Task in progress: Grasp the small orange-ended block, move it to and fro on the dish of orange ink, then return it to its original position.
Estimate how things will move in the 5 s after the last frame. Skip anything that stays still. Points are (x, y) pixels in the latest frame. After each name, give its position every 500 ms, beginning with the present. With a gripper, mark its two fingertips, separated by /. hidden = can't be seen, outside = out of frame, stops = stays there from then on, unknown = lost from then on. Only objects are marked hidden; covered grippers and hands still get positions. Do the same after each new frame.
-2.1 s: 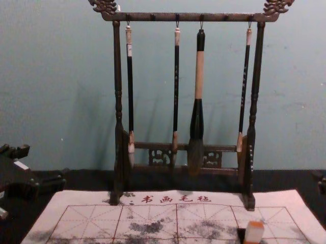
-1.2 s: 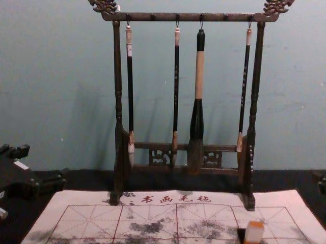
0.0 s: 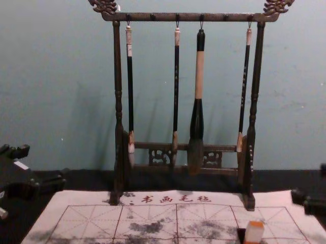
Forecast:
small orange-ended block: (253, 238) (253, 238) (253, 238) (253, 238) (253, 238) (253, 238) (253, 238) (255, 236) (254, 233) (253, 216) (244, 194)
robot's right gripper: (295, 191)/(325, 165) (280, 235)/(291, 196) outside/(269, 203) outside/(255, 203) outside/(247, 204) outside/(247, 204) (244, 238)/(245, 211) (247, 227)/(247, 219) (247, 223)/(247, 217) (247, 204)/(248, 198) (242, 176)/(243, 171)

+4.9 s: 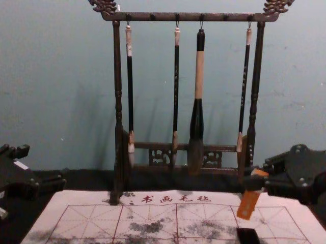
small orange-ended block: (252, 194) (214, 196) (189, 222) (183, 235) (182, 237) (184, 239) (189, 240) (195, 242) (194, 243) (184, 243) (171, 243)
robot's right gripper: (247, 179)/(247, 174) (209, 180)/(209, 175) (177, 209)/(177, 203) (174, 225)/(174, 219) (173, 229)/(173, 222) (175, 232)/(174, 225) (181, 233)/(180, 226) (187, 240)/(187, 232) outside/(183, 239) outside (159, 243)/(159, 236)

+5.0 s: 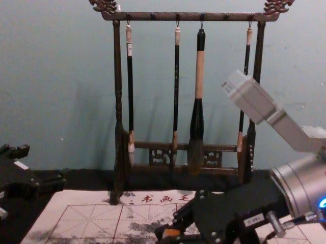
small orange-ended block: (171, 243) (170, 240) (179, 238) (189, 239) (194, 241) (193, 243) (184, 243) (173, 243) (169, 243) (173, 241) (179, 241)
robot's right gripper: (159, 243)/(159, 236) (159, 235)/(159, 228) (169, 232)/(169, 225) (180, 233)/(179, 226) (186, 239)/(185, 231) outside/(182, 239) outside outside/(159, 238) (157, 243)/(156, 236) (162, 237)/(161, 230) (171, 235)/(170, 228)

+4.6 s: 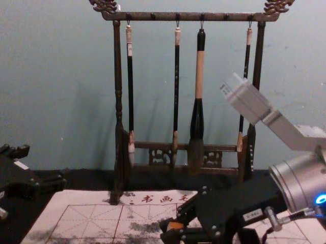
small orange-ended block: (174, 240) (180, 241) (187, 241) (194, 242) (186, 243) (178, 243) (171, 243) (169, 241) (173, 240) (180, 239) (183, 237)
robot's right gripper: (163, 236)/(163, 229) (173, 235)/(172, 228) (180, 235)/(180, 228) (184, 240)/(184, 232) outside/(179, 241) outside/(166, 242) outside/(157, 238) (156, 237)/(156, 230) (162, 234)/(162, 227) (170, 233)/(170, 226) (174, 233)/(174, 226)

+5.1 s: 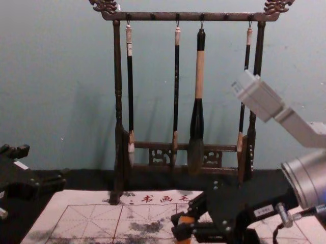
small orange-ended block: (184, 237) (188, 219) (207, 212) (236, 213) (265, 214) (260, 215) (255, 215) (253, 217) (252, 219) (251, 225) (250, 231)
robot's right gripper: (175, 230)/(174, 223) (176, 210)/(176, 203) (204, 186)/(203, 179) (240, 189)/(240, 182) (258, 201)/(257, 194) (254, 198)/(253, 192) (248, 202)/(248, 195) (245, 204)/(245, 198) (245, 206)/(245, 200) (243, 219)/(242, 213) (241, 224)/(241, 218)

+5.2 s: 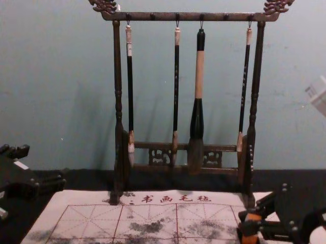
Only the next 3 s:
small orange-ended block: (250, 234) (252, 237) stops
robot's right gripper: (242, 225)/(241, 218) (241, 226)/(241, 217) (239, 237)/(239, 208) (233, 191)/(244, 158) (270, 183)/(300, 158) (278, 198)/(313, 177) (277, 198)/(312, 176)

